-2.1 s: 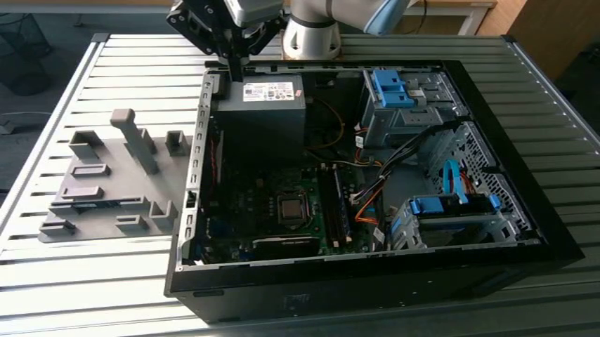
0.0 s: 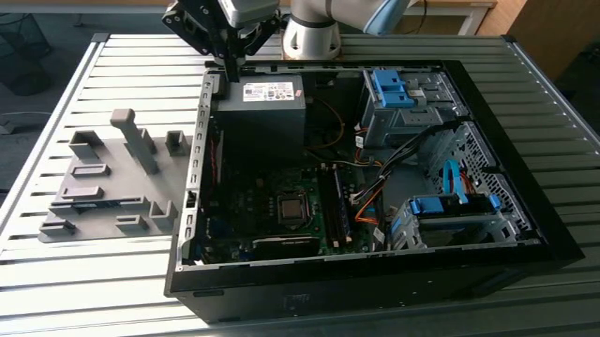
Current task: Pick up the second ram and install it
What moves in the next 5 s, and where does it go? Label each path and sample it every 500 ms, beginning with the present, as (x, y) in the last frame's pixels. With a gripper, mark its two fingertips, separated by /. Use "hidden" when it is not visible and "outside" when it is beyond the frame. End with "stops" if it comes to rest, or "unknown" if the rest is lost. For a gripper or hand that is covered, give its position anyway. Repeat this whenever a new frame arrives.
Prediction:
gripper: (234, 87)/(233, 87) (233, 87)/(232, 87) (232, 88)/(231, 88) (229, 88)/(229, 88) (225, 88)/(224, 88) (219, 88)/(219, 88) (212, 89)/(212, 89) (198, 89)/(197, 89) (180, 90)/(180, 90) (162, 91)/(162, 91) (145, 94)/(144, 94)

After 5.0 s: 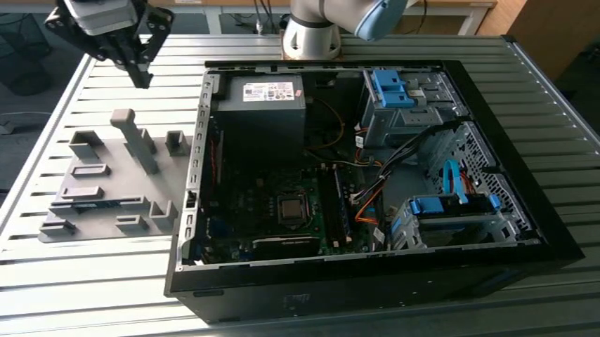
gripper: (145, 94)/(144, 94) (130, 101)/(130, 101) (112, 106)/(112, 106) (94, 110)/(94, 110) (82, 117)/(81, 117) (62, 122)/(62, 122) (41, 125)/(41, 125) (33, 126)/(32, 126) stops

